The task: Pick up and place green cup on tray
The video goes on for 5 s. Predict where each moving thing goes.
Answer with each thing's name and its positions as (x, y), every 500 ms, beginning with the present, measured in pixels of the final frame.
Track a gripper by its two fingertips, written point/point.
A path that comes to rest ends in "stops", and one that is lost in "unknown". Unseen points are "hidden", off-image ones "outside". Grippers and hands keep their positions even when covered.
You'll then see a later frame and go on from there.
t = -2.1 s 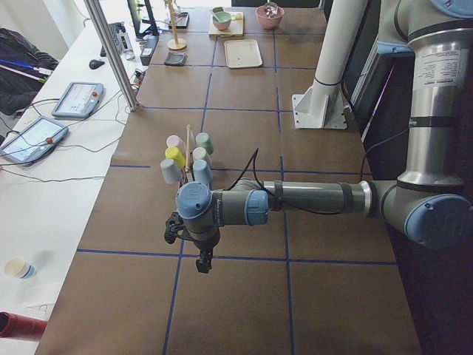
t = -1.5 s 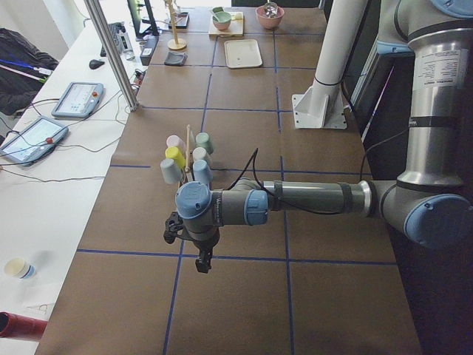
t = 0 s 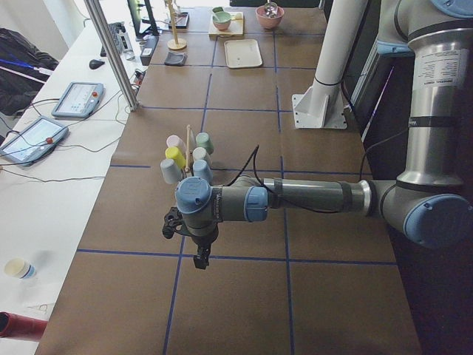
cream rectangular tray: (243, 53) (243, 53) (243, 53) (243, 53) (243, 53) (243, 53) (243, 53) (240, 51) (237, 49) (230, 47) (228, 59)
robot's left gripper: (206, 264)/(214, 237) (206, 262)/(213, 236) (206, 262)/(213, 235) (206, 262)/(214, 235) (205, 261)/(213, 235) (204, 261)/(212, 234) (202, 259)/(211, 233) stops
robot's right gripper: (231, 8)/(232, 3) (232, 19)/(234, 14) (239, 31)/(239, 25) (241, 41)/(242, 34) (243, 45)/(243, 39) (243, 45)/(243, 40) (243, 45)/(243, 41) (243, 44)/(243, 43) (239, 38)/(239, 38) (234, 32)/(234, 31) (229, 47)/(229, 47)

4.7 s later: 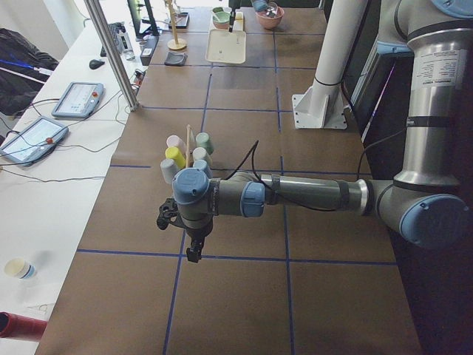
cream rectangular tray: (226, 46) (229, 69) (232, 91) (234, 104) (235, 107) stops
robot's left gripper: (199, 257)/(208, 231) (199, 258)/(208, 232) (200, 260)/(208, 234) (200, 260)/(208, 234) (200, 260)/(208, 234) (196, 255)/(206, 229) (189, 213)/(202, 192) (195, 173)/(213, 158) (183, 151)/(207, 149) (181, 118)/(205, 129) (190, 105)/(208, 121)
robot's right gripper: (231, 34)/(231, 34) (230, 60)/(230, 60) (239, 83)/(239, 83) (242, 88)/(242, 88) (241, 89)/(241, 88) (237, 85)/(239, 81) (223, 68)/(227, 64) (218, 47)/(220, 41) (219, 29)/(218, 21) (224, 19)/(221, 13) (226, 18)/(223, 12)

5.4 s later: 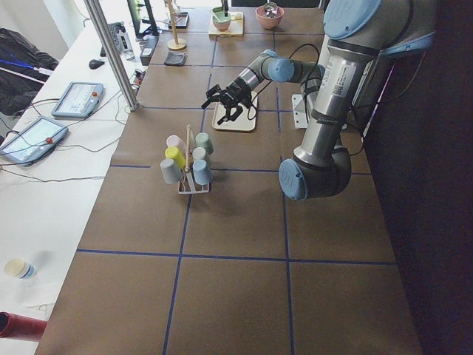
pale green cup: (205, 143) (205, 143) (205, 143) (205, 143) (204, 143) (204, 143) (203, 143) (200, 139) (197, 135) (197, 129) (198, 121)
robot's left gripper: (202, 110)/(217, 125) (208, 121)/(221, 133) (209, 127)/(221, 139) (207, 130)/(218, 141) (200, 136)/(211, 147) (197, 140)/(208, 151) (196, 141)/(206, 151) (192, 141)/(201, 149) (189, 133)/(198, 142) (189, 128)/(198, 137) (191, 117)/(200, 127)

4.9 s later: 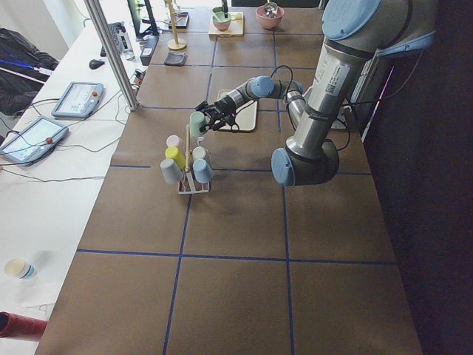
pale green cup: (197, 124) (199, 112) (201, 100) (210, 100) (221, 104) (230, 106) (231, 106) (233, 103) stops
robot's left gripper: (191, 120)/(200, 129) (187, 102)/(197, 114) (192, 94)/(202, 107) (204, 101)/(215, 109) (216, 105)/(226, 107) (224, 106)/(234, 104) (227, 111)/(236, 106) (227, 106)/(237, 101) stops

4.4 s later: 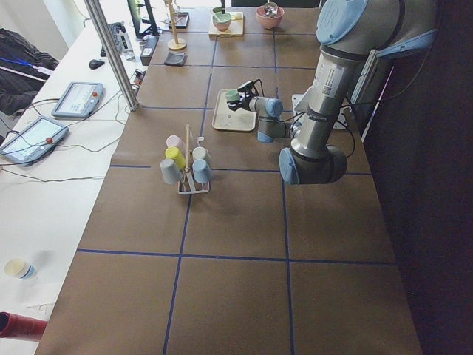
robot's left gripper: (228, 103)/(237, 98) (227, 103)/(236, 98) (227, 105)/(237, 99) (227, 106)/(238, 99) (225, 104)/(237, 96) (221, 93)/(233, 85) (209, 87)/(222, 79) (187, 92)/(201, 82) (164, 138)/(175, 118) (163, 215)/(174, 192) (192, 266)/(201, 240)

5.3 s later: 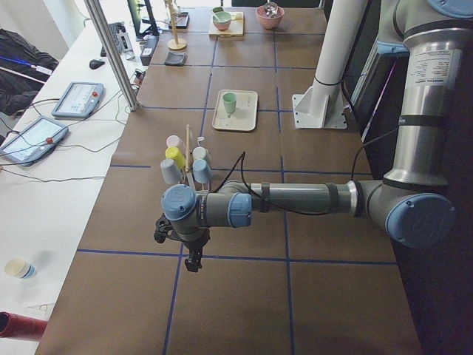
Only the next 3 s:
robot's right gripper: (223, 8)/(223, 3) (223, 8)/(223, 2) (223, 6)/(225, 0) (227, 5)/outside (231, 4)/outside stops

